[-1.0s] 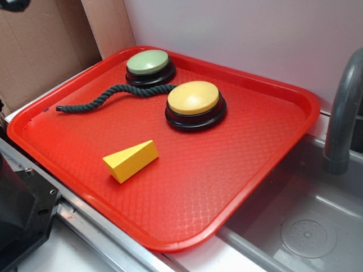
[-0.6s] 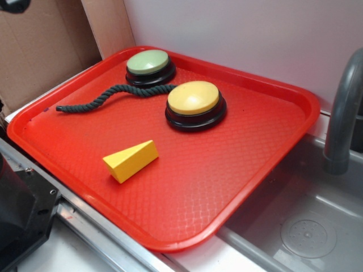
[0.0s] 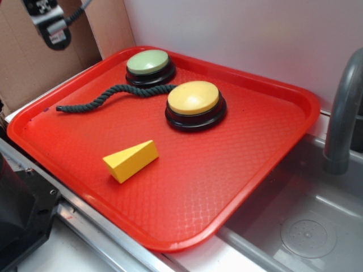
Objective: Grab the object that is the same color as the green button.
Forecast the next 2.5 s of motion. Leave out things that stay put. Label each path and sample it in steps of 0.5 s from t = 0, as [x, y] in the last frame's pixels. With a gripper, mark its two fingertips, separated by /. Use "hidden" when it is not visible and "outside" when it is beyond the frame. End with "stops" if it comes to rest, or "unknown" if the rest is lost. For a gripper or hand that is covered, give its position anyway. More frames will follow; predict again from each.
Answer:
robot's right gripper: [45, 19]/[62, 38] [59, 53]/[77, 73] [81, 83]/[97, 101] [97, 96]/[112, 113] [105, 101]/[112, 108] [83, 86]/[92, 90]

